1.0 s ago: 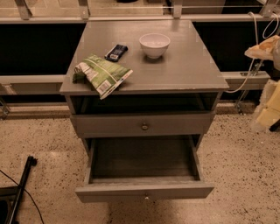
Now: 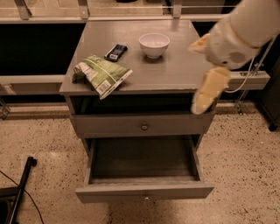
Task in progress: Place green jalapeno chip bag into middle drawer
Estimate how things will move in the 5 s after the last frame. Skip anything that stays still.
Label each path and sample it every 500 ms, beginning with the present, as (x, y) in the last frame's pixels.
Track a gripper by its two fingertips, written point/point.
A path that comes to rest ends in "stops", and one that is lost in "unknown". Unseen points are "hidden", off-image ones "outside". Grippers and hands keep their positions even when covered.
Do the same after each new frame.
green jalapeno chip bag: (101, 75) (101, 75) (101, 75) (101, 75) (101, 75) (99, 73) (97, 72) (103, 74) (108, 77) (135, 93) (145, 121)
robot gripper: (196, 111)/(189, 48) (169, 108)/(160, 49) (164, 106)/(154, 47) (134, 97)/(132, 44) (114, 93)/(121, 49) (112, 86)/(117, 60) (109, 80)/(112, 70) (117, 76)/(119, 68) (124, 73)/(126, 67) (151, 85)/(152, 79) (159, 114)/(159, 109)

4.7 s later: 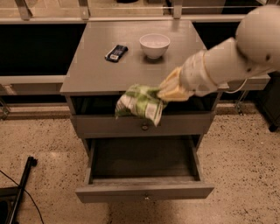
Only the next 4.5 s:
green jalapeno chip bag: (142, 103) (146, 129) (150, 143) (156, 148) (160, 152) (164, 155) (167, 158) (164, 159) (167, 164) (171, 169)
robot gripper: (158, 95)/(159, 89) (159, 123)/(159, 118) (163, 143)/(164, 140) (169, 150)/(170, 146) (172, 152)/(172, 149) (172, 153)/(172, 149) (172, 153)/(173, 150) (170, 155)/(171, 151) (167, 157)/(171, 150) (163, 163)/(176, 145)

